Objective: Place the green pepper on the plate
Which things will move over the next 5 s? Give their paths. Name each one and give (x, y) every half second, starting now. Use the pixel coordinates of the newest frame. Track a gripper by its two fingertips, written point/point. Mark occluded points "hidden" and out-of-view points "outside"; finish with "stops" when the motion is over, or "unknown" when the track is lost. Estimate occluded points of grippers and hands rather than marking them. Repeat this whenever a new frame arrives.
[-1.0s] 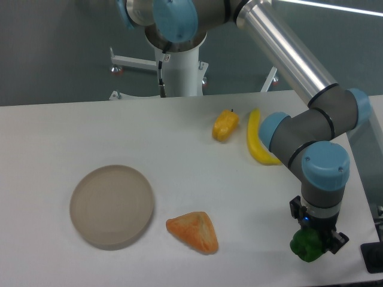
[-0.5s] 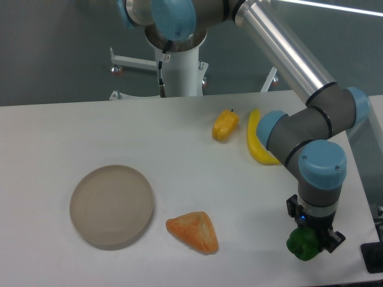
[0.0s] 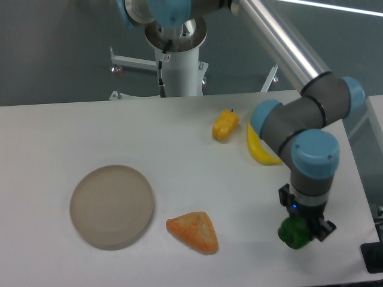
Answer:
green bell pepper: (297, 231) (248, 206) (168, 186) (130, 186) (118, 190) (114, 191) stops
gripper: (311, 235)/(300, 224) (262, 207)/(250, 197) (180, 184)/(167, 177) (135, 178)/(122, 173) (127, 189)/(113, 186) (124, 190)/(111, 186) (119, 189)/(107, 185) (119, 190)/(107, 185) (120, 190)/(108, 186) (120, 191)/(108, 187) (126, 193)/(101, 184)

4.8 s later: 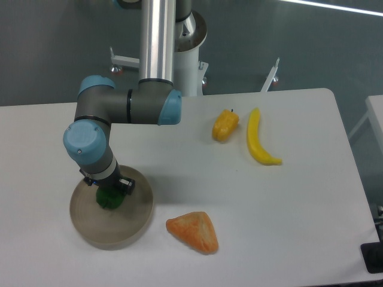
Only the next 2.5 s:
gripper: (121, 192)/(106, 186) (127, 192)/(98, 181) (131, 190)/(101, 178) (192, 186)/(162, 171) (257, 170)/(229, 152) (274, 170)/(246, 150)

